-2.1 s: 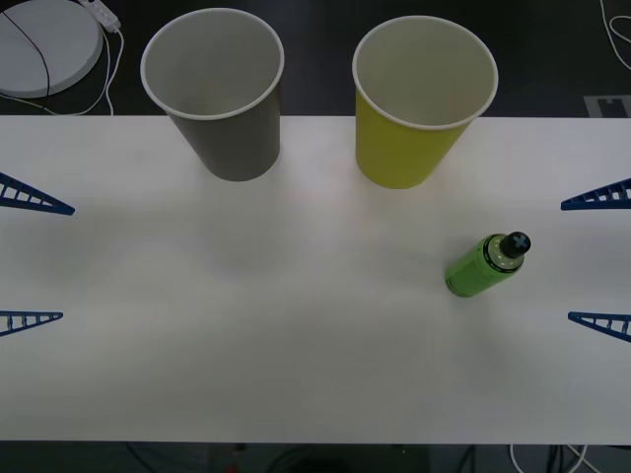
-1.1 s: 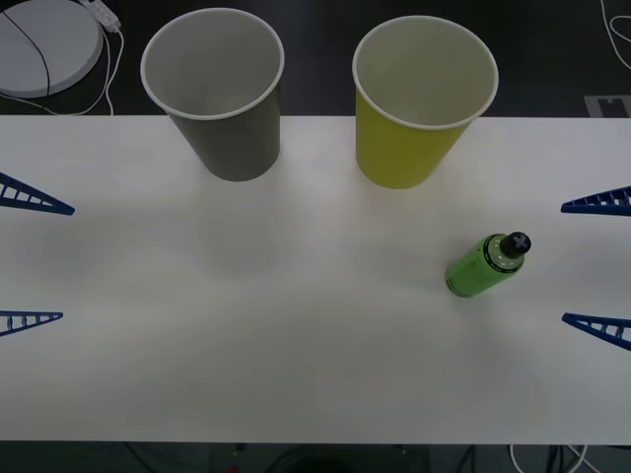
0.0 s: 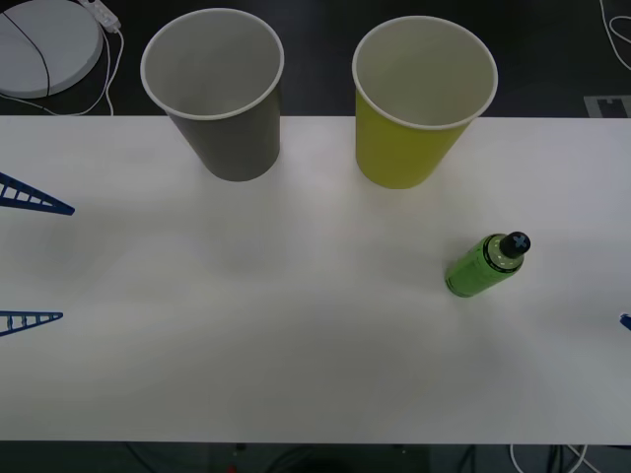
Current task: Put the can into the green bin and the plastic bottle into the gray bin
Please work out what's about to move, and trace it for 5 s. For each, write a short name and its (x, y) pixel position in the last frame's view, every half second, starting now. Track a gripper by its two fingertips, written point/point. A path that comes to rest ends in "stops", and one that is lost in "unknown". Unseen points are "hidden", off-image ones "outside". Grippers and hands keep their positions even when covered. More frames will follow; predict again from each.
robot's right gripper: (627, 318)/outside outside (621, 344)/outside (589, 341)/(629, 287) (557, 328)/(598, 275) (521, 316)/(561, 266) (486, 305)/(524, 255) (465, 288)/(503, 240) (455, 283)/(493, 236) (466, 268)/(481, 248) (468, 263)/(476, 253)

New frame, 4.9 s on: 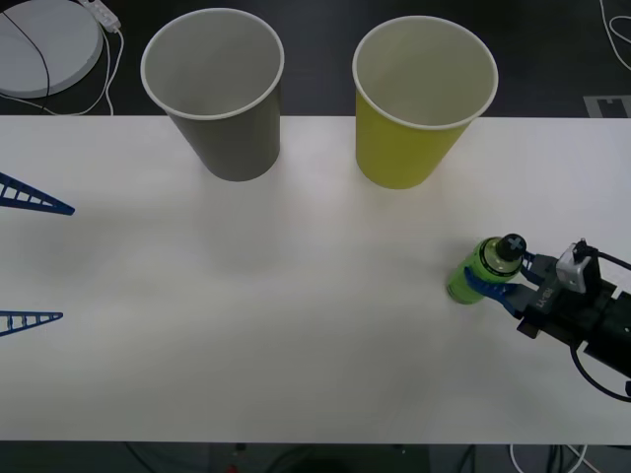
green plastic bottle with black cap: (486, 269) (495, 264) (507, 264) (499, 253) (504, 248) (511, 246) (486, 239) (459, 221) (430, 202) (416, 187) (401, 172)
robot's right gripper: (468, 263)/(476, 253) (476, 257)/(484, 246) (486, 255)/(497, 245) (477, 241)/(490, 232) (475, 235)/(490, 226) (489, 233)/(504, 225) (461, 228)/(475, 217) (434, 212)/(447, 201) (402, 196)/(415, 184) (386, 180)/(399, 167) (371, 168)/(384, 154)

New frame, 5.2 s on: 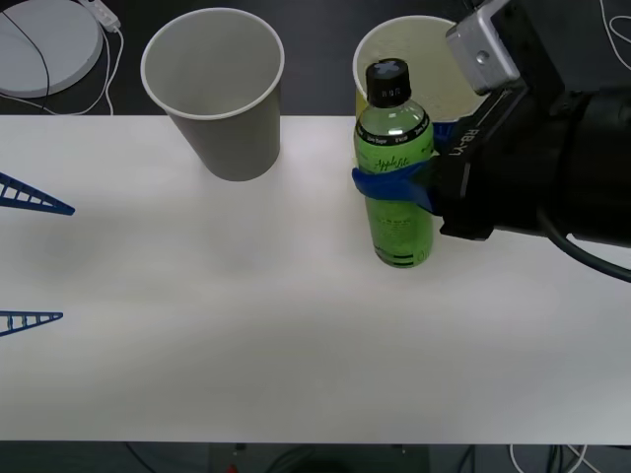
green plastic bottle with black cap: (395, 166) (369, 135) (334, 95) (304, 70) (274, 50) (254, 31) (238, 13) (221, 0) (204, 0) (197, 0) (211, 28)
robot's right gripper: (364, 163)/(378, 149) (339, 133)/(353, 121) (301, 89)/(316, 80) (277, 64)/(293, 57) (249, 43)/(266, 37) (224, 23)/(242, 19) outside outside outside outside outside

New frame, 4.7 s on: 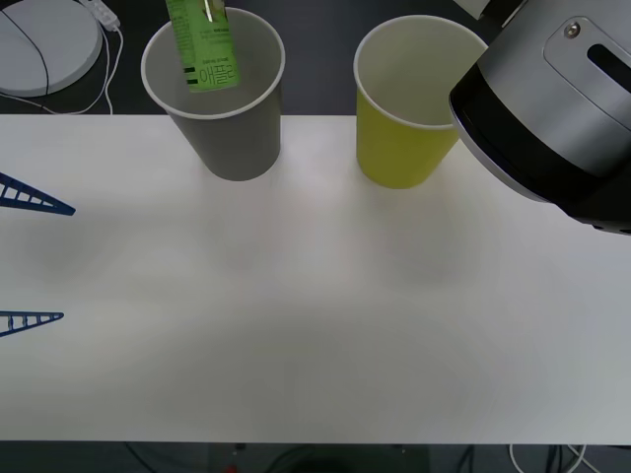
green plastic bottle with black cap: (196, 0) (218, 42) (241, 85) (246, 98) (244, 97) (248, 100) stops
robot's right gripper: outside outside outside outside outside outside outside (173, 29)/(254, 5) (204, 41)/(281, 13) (237, 54)/(311, 29) (231, 75)/(304, 40)

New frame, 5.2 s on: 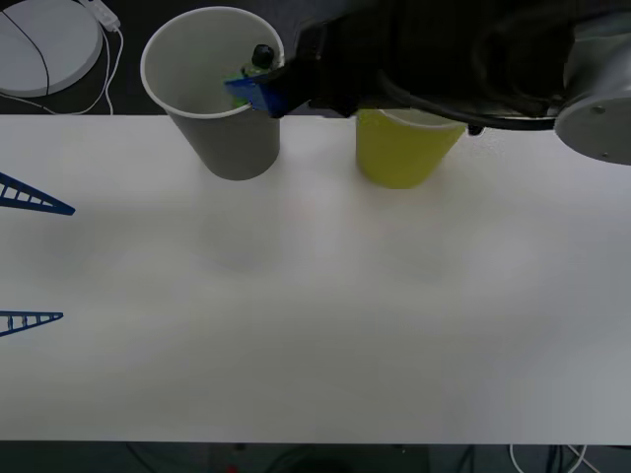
robot's right gripper: (231, 85)/(303, 45) (246, 95)/(313, 48) (265, 113)/(326, 57) (286, 146)/(337, 85) (321, 191)/(352, 122) (372, 230)/(380, 151) (428, 248)/(416, 160) (474, 262)/(454, 166) (533, 307)/(502, 197) (557, 338)/(522, 215) (558, 334)/(526, 211)

